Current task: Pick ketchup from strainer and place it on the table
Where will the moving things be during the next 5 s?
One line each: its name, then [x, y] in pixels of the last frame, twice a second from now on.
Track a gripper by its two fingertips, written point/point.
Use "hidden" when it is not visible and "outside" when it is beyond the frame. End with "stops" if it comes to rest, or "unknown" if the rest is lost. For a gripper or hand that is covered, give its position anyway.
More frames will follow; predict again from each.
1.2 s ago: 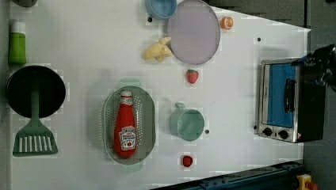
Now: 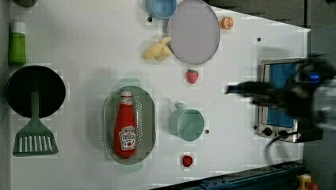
red ketchup bottle: [125, 127] [125, 127] [125, 127] [125, 127] [125, 126] [128, 128] [134, 131] [158, 120] [195, 100] [216, 93] [228, 91]
black robot gripper: [227, 90]/[253, 98] [163, 122]/[189, 127] [127, 138]/[149, 141] [119, 135]/[140, 136] [116, 133]/[136, 133] [118, 133]/[139, 134] [122, 136]/[145, 138] [147, 124]/[170, 127] [183, 101]/[207, 105] [205, 92]/[227, 98] [219, 90]/[239, 98]

